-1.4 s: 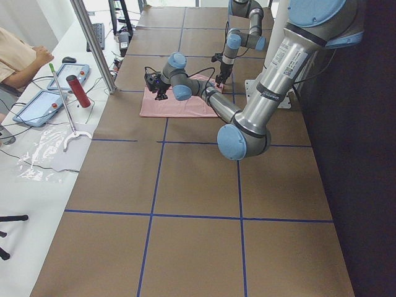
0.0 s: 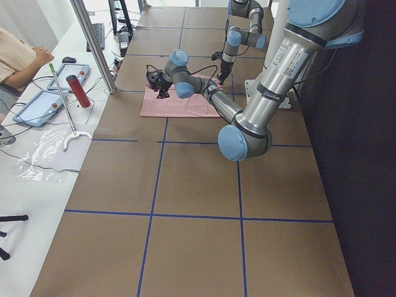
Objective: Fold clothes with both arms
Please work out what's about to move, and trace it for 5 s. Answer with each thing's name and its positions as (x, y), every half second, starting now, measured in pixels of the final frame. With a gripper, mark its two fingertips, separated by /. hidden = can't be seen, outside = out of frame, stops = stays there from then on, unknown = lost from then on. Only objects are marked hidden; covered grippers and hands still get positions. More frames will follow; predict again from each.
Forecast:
robot's left gripper: (159, 99)/(157, 93) (191, 103)/(187, 97) (218, 112)/(213, 106) (225, 117)/(219, 110) (227, 117)/(222, 112) (225, 112)/(224, 112) (228, 99)/(227, 98) (208, 90)/(208, 89) (183, 94)/(183, 93) (167, 99)/(167, 99) (159, 108)/(159, 106)
robot's right gripper: (221, 85)/(222, 85) (222, 82)/(222, 82) (222, 81)/(222, 81) (222, 81)/(222, 81) (222, 81)/(222, 81) (222, 81)/(222, 81) (226, 71)/(226, 71) (210, 63)/(210, 63) (180, 69)/(180, 69) (167, 74)/(167, 74) (162, 77)/(163, 76)

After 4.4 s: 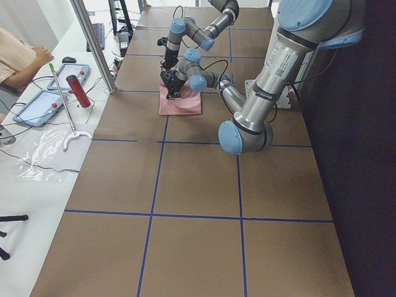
robot's left gripper: (169, 98)/(169, 98) (162, 105)/(162, 105) (150, 116)/(147, 105) (136, 126)/(138, 112) (121, 154)/(130, 139) (116, 179)/(128, 161) (139, 211)/(149, 190) (151, 205)/(159, 183) (152, 194)/(160, 173) stops
robot's right gripper: (169, 73)/(169, 73) (164, 76)/(165, 76) (153, 74)/(159, 71) (154, 56)/(160, 51) (165, 28)/(166, 22) (181, 8)/(180, 3) (187, 4)/outside (189, 6)/(189, 1) stops

